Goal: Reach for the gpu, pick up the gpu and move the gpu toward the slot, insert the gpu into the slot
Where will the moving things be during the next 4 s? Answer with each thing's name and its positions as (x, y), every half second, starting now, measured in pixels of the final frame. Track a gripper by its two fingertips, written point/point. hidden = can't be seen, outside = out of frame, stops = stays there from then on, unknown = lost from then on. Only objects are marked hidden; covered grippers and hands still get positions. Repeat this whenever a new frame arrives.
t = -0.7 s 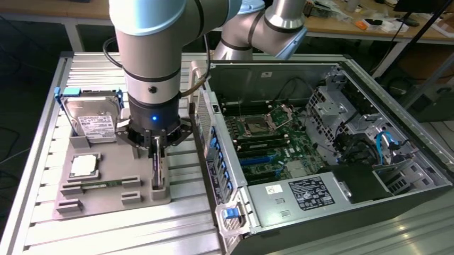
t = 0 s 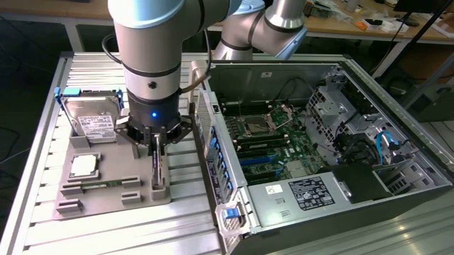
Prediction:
graphics card: (158, 158) (158, 156) (158, 154) (158, 153) (157, 151) (157, 148) (157, 146) (157, 143) (157, 140)
gripper: (163, 151)/(155, 151) (163, 149)/(154, 149) (163, 147)/(154, 147) (163, 145)/(154, 146) (163, 144)/(154, 144) (163, 142)/(154, 142) (163, 139)/(153, 140) (163, 137)/(153, 137) (162, 134)/(153, 134)

